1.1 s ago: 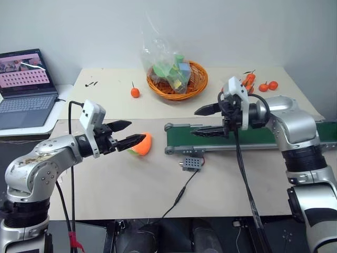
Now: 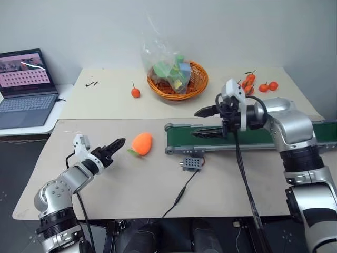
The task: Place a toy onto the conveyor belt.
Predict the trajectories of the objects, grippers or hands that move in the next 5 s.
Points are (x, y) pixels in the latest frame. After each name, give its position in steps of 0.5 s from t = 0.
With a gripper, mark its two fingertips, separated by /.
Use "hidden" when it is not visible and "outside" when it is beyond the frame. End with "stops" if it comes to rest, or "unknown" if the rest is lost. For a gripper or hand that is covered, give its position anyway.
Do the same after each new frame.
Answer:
orange plush carrot toy: (141, 144) (141, 144) (141, 144) (143, 144) (142, 136) (136, 134) (138, 127) (164, 122) (179, 128) (195, 130) (215, 127)
left gripper: (120, 143)/(125, 139) (124, 149)/(130, 136) (130, 153)/(136, 136) (136, 152)/(141, 139) (137, 142)/(140, 137) (134, 137)/(134, 139) (137, 128)/(136, 135) (162, 122)/(160, 129) (177, 128)/(174, 135) (171, 121)/(170, 136) (148, 110)/(157, 128)
right gripper: (194, 115)/(190, 133) (197, 115)/(193, 133) (199, 113)/(194, 132) (199, 113)/(194, 132) (199, 114)/(194, 133) (198, 114)/(193, 133) (199, 114)/(193, 132) (205, 114)/(199, 132) (208, 114)/(202, 133) (209, 113)/(201, 131) (204, 115)/(198, 132)

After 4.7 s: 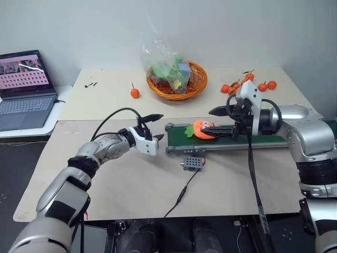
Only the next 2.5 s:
orange plush carrot toy: (202, 130) (223, 125) hidden hidden hidden (328, 120)
left gripper: (164, 115)/(164, 135) (137, 107)/(152, 123) (134, 107)/(150, 120) (133, 106)/(149, 118) (132, 106)/(148, 116) (131, 105)/(147, 115)
right gripper: (209, 113)/(201, 130) (201, 116)/(196, 134) (196, 115)/(192, 134) (193, 114)/(189, 132) stops

